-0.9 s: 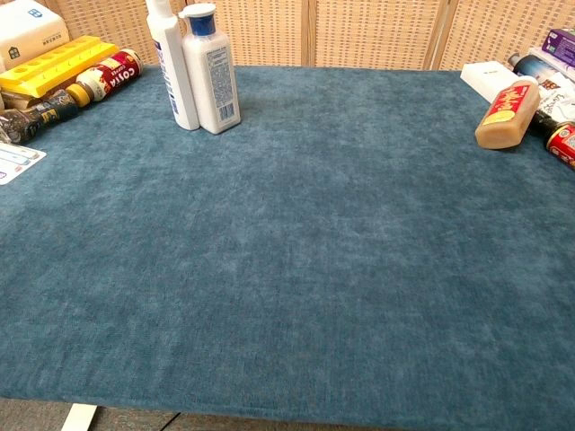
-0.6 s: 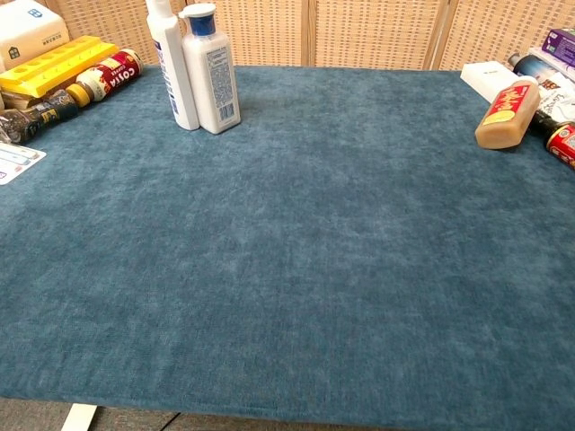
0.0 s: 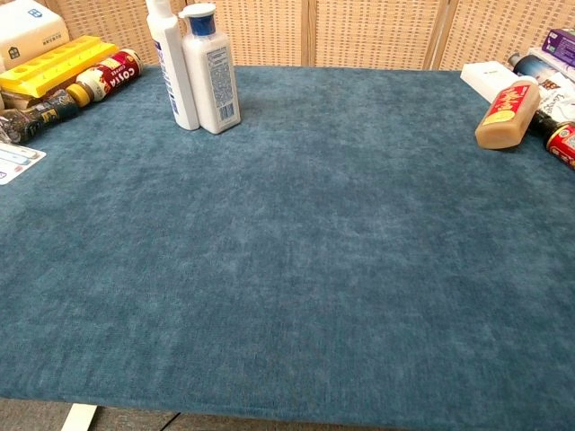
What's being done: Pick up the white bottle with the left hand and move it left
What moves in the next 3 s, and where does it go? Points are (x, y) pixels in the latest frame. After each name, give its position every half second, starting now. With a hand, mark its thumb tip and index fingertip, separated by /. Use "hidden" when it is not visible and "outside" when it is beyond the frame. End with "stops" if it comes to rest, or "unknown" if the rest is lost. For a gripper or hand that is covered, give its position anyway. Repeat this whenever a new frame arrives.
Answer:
slim white bottle: (173, 65) (173, 65) (173, 65) (173, 65) (174, 65) (157, 46) (136, 15)
left robot hand: outside (57, 79)/(38, 3) (130, 75)/(109, 1) (167, 74)/(144, 9) (191, 70)/(166, 16) (173, 45)/(146, 7) outside

